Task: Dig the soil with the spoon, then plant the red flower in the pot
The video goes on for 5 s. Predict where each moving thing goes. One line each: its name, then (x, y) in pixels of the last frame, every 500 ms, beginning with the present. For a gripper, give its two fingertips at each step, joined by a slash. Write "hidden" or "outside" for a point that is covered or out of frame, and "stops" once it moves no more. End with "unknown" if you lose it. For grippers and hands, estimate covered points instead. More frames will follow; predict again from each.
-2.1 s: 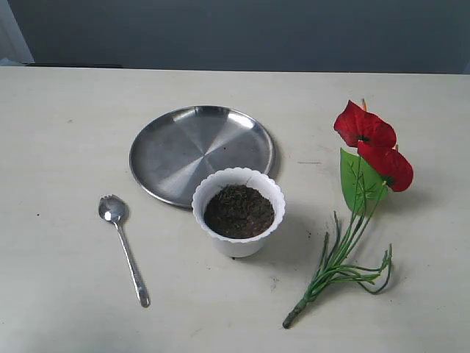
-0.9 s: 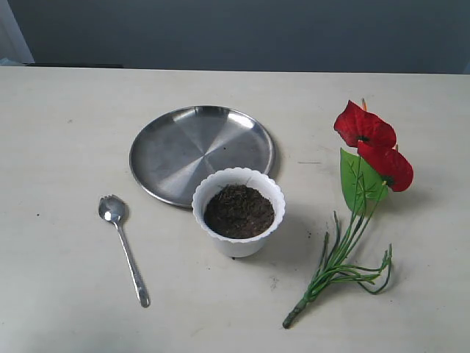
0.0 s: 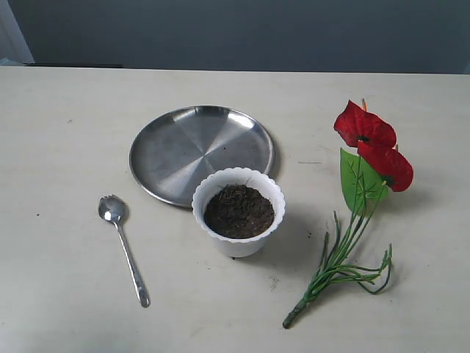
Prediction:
metal spoon: (124, 246) (124, 246) (124, 246) (124, 246) (124, 246) (126, 246) (123, 251) (105, 211) (147, 143) (204, 97) (239, 59)
robot's right gripper: outside outside (209, 98)/(209, 98) (143, 236)/(143, 236) (98, 257)/(111, 242) (118, 276)/(139, 250) (134, 269)/(137, 265) (107, 224)/(110, 221) (173, 145)/(174, 141) (192, 116)/(194, 111) (263, 59)/(265, 54)

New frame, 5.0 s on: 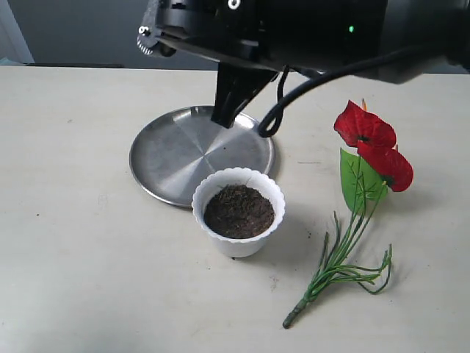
metal spoon: (239, 59) (321, 78) (312, 184) hidden hidden hidden hidden hidden hidden hidden hidden
robot's right gripper: (263, 59)/(265, 54) (322, 88)/(324, 83) (359, 153)/(358, 148) (337, 173)/(335, 169) (323, 180)/(322, 175) (328, 190)/(326, 185) (328, 181)/(327, 176) (317, 196)/(316, 191) (317, 200)/(316, 195) (319, 165)/(318, 160) (275, 87)/(277, 83)

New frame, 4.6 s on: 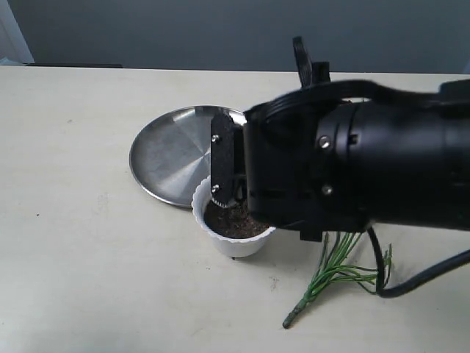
metal spoon: hidden hidden (212, 114) (211, 134) (209, 152) (210, 164) stops
red flower with green stems: (357, 206) (357, 206) (357, 206) (357, 206) (357, 206) (357, 206) (357, 206) (354, 207) (351, 208) (344, 209) (336, 206)
robot's right gripper: (320, 153)/(320, 148) (271, 78)/(273, 74) (234, 100)/(236, 96) (232, 154)/(233, 151) (225, 157)/(229, 146) (252, 119)/(263, 109) (343, 193)/(360, 189) (331, 224)/(380, 232) (317, 211)/(361, 223) (331, 227)/(357, 228) (340, 217)/(342, 217)

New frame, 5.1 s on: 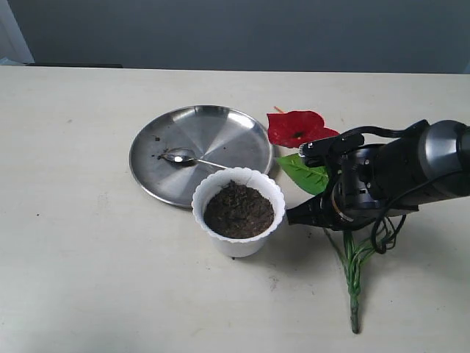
red flower with green stems: (334, 206) (344, 85) (368, 49) (392, 14) (375, 6) (347, 4) (285, 33) (227, 70) (211, 91) (203, 108) (199, 111)
robot's right gripper: (340, 215)/(342, 214) (348, 98)/(350, 98) (306, 44)/(308, 44) outside outside outside (251, 26)/(253, 25) (210, 62)/(212, 61) (201, 121)/(202, 120) (201, 136)/(203, 135) (195, 143)/(196, 142)

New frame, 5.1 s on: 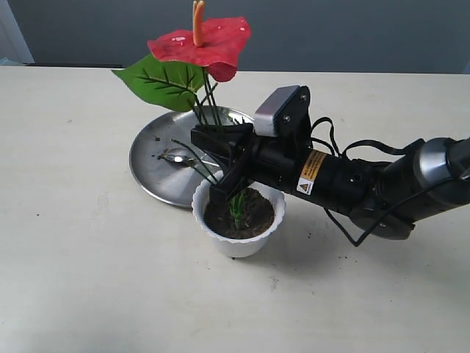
red flower with green stems: (198, 112) (180, 114) (162, 115) stops
robot's right gripper: (195, 143)/(196, 142) (191, 181)/(208, 164) (193, 180)/(210, 163) (205, 182)/(227, 161) (253, 170)/(280, 153) (345, 163)/(345, 163) (399, 138)/(399, 138) outside outside outside outside

